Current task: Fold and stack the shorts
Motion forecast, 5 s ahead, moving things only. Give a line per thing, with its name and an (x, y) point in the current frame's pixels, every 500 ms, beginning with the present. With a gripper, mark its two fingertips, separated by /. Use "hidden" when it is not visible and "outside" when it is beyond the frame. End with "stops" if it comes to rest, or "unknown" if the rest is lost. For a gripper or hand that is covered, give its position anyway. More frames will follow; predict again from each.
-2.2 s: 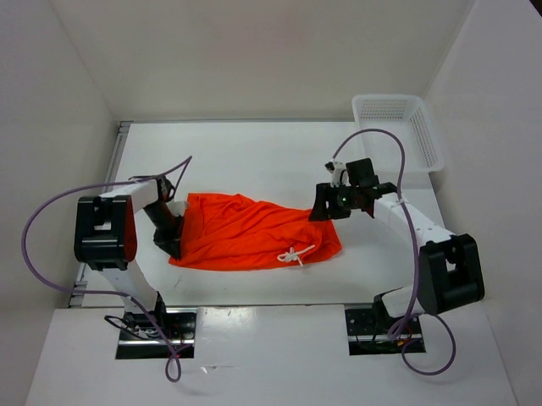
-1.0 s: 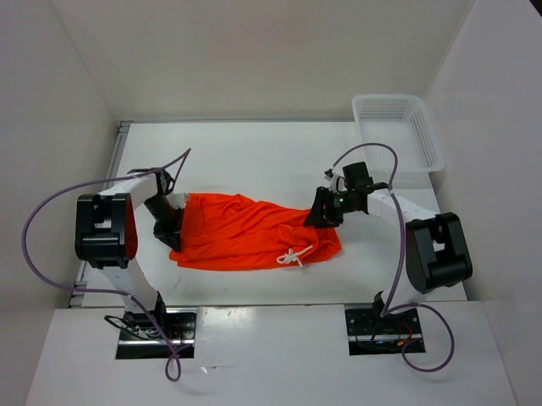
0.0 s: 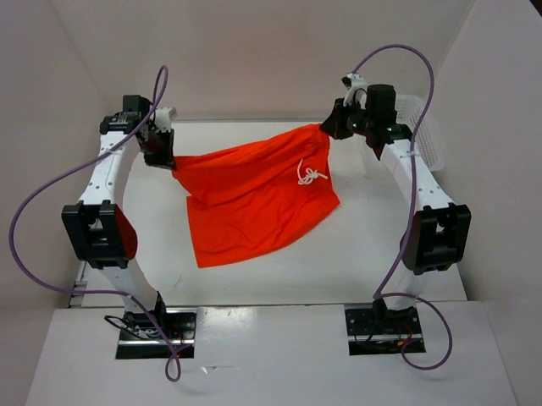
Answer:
orange shorts: (255, 193) (258, 214) (265, 219) (270, 218) (268, 219) (267, 219) (262, 215) (248, 205) stops
robot's left gripper: (176, 169)/(176, 169) (188, 234)/(188, 234) (197, 238)/(197, 238) (202, 256)/(209, 256) (189, 232)/(197, 232) (198, 209)/(207, 210) (206, 208)/(206, 208) (188, 175)/(193, 175) (181, 188)/(191, 189) (188, 222)/(197, 226) (184, 218)/(193, 221)
robot's right gripper: (321, 127)/(321, 127) (329, 193)/(329, 193) (334, 175)/(334, 175) (332, 198)/(345, 187) (336, 192)/(344, 186) (336, 189)/(348, 180) (333, 198)/(337, 194) (316, 203)/(319, 198) (310, 198)/(317, 188) (315, 199)/(320, 191) (318, 201)/(322, 194)

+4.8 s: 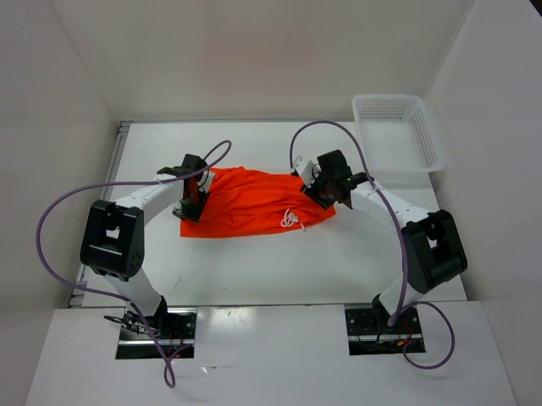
orange shorts: (246, 203) (246, 203) (246, 203) (254, 199) (249, 201) (249, 185) (251, 181) (252, 179) (252, 180) (256, 191) (259, 200)
robot's left gripper: (186, 220)/(195, 223) (189, 217)/(192, 218) (187, 213)/(187, 213) (173, 181)/(173, 181) (173, 186)/(173, 186) (177, 152)/(177, 152) (180, 157)/(180, 157) (181, 166)/(181, 166) (185, 171)/(185, 171) (179, 171)/(179, 171) (179, 171)/(179, 171)
robot's right gripper: (317, 201)/(322, 194) (319, 204)/(323, 197) (324, 201)/(324, 201) (319, 158)/(319, 158) (309, 167)/(309, 167) (307, 126)/(307, 126) (293, 134)/(312, 117) (313, 168)/(332, 158) (323, 175)/(333, 171) (327, 208)/(329, 207) (312, 191)/(324, 183)

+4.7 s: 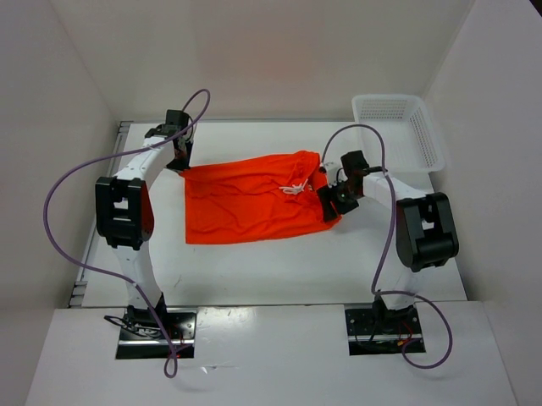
robot's right gripper: (325, 219)/(337, 213) (302, 191)/(313, 183) (309, 184)/(309, 184) (324, 185)/(325, 185) (331, 187)/(334, 187) (324, 173)/(324, 173) (320, 186)/(320, 186) (302, 112)/(307, 112) (310, 144)/(325, 145) (313, 156)/(313, 156) (313, 143)/(313, 143)

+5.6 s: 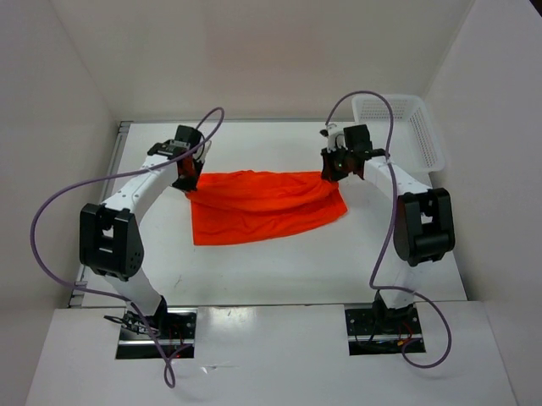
orange shorts: (260, 206) (266, 210) (270, 214) stops
robot's left gripper: (187, 191)/(187, 191) (195, 227)/(195, 227) (190, 220)/(190, 220) (192, 233)/(198, 236) (193, 211)/(199, 213) (204, 210)/(209, 212) stops
robot's right gripper: (323, 176)/(323, 176) (330, 198)/(330, 198) (339, 198)/(339, 198) (335, 204)/(345, 192) (307, 222)/(311, 211) (319, 231)/(321, 224) (323, 225)/(323, 225) (315, 225)/(318, 210) (275, 224)/(277, 213) (268, 224)/(270, 214) (270, 222)/(270, 222)

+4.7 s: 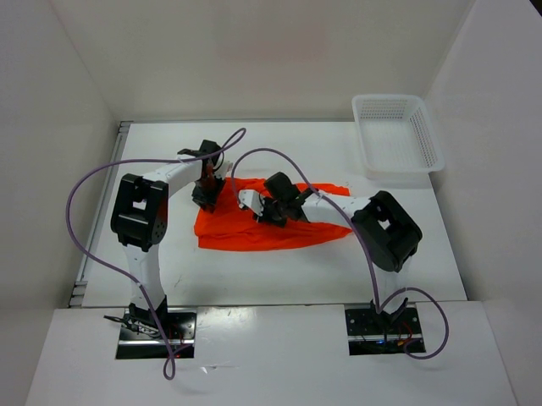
robot's left gripper: (206, 209)/(211, 211) (205, 209)/(209, 210) (203, 208)/(209, 210) (203, 177)/(210, 179) (207, 188)/(215, 190) (214, 191)/(219, 192) (216, 192)/(216, 192) (202, 183)/(202, 183) (195, 190)/(203, 191) (199, 187)/(209, 189) (196, 194)/(207, 196)
robot's right gripper: (267, 223)/(267, 220) (271, 224)/(271, 224) (270, 253)/(269, 245) (291, 211)/(294, 205) (324, 227)/(327, 223) (331, 235)/(335, 230) (333, 232)/(336, 227) (333, 232)/(336, 227) (326, 219)/(332, 209) (335, 220)/(351, 204) (343, 231)/(363, 218)

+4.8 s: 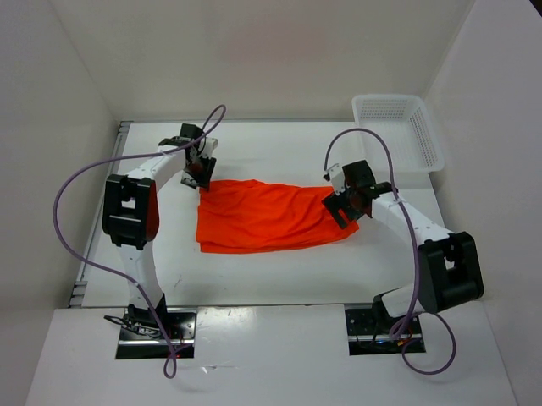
robot's left gripper: (197, 188)/(208, 191) (196, 195)/(207, 197) (196, 198)/(207, 200) (204, 188)/(206, 189) (193, 197)/(205, 199) (207, 240)/(219, 247) (210, 240)/(215, 244) (213, 247)/(213, 247) (213, 265)/(213, 265) (203, 235)/(214, 241) (205, 196)/(216, 198)
robot's right gripper: (341, 222)/(360, 207) (346, 232)/(363, 223) (345, 231)/(352, 226) (348, 229)/(354, 224) (352, 228)/(357, 224) stops

